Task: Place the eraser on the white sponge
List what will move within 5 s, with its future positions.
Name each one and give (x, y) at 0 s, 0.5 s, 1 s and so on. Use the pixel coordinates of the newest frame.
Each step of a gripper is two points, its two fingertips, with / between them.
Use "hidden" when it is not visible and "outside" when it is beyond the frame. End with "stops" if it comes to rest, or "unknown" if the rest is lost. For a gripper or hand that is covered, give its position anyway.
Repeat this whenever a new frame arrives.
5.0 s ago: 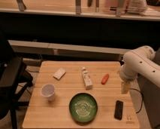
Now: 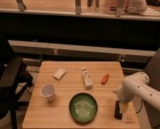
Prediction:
black rectangular eraser: (119, 110) (119, 110) (119, 110) (119, 110) (119, 110) (119, 110) (119, 110) (119, 109) (121, 113) (122, 115) (122, 115)
robot's right gripper: (122, 112)/(114, 94) (121, 114)/(114, 95) (121, 115)/(113, 97) (121, 117)/(113, 99) (122, 118)/(113, 100) (122, 118)/(113, 100) (121, 118)/(113, 102) (117, 113)/(115, 108) (117, 109)/(116, 108) (118, 112)/(116, 106) (122, 118)/(114, 102)

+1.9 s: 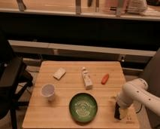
black rectangular eraser: (119, 110) (119, 110) (119, 110) (119, 109) (120, 112) (122, 115) (122, 115) (122, 115) (123, 116) (123, 116) (124, 117)
robot's right gripper: (122, 118)/(113, 99) (122, 118)/(113, 100) (121, 119)/(112, 101) (118, 114)/(114, 107) (117, 110)/(116, 109) (117, 110)/(116, 107) (122, 117)/(114, 103) (123, 120)/(113, 102) (120, 115)/(114, 105) (118, 111)/(117, 110) (118, 109)/(117, 108)

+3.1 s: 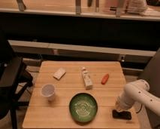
black rectangular eraser: (122, 115) (122, 115) (123, 116) (123, 117) (124, 117) (124, 118) (125, 118) (125, 119) (126, 120) (126, 120) (127, 121)
robot's right gripper: (122, 118)/(114, 102) (123, 120)/(113, 102) (120, 114)/(115, 106) (118, 111)/(117, 110) (118, 109)/(117, 108) (119, 109)/(118, 108) (119, 109)/(118, 108) (120, 109)/(119, 108) (120, 110)/(120, 109) (121, 110)/(121, 109) (122, 110)/(122, 109)

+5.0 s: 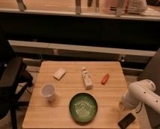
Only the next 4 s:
robot's right gripper: (122, 110)/(122, 109) (123, 110)/(123, 109) (124, 110)/(123, 109) (125, 110)/(124, 109) (125, 110)/(124, 109) (126, 111)/(124, 109) stops

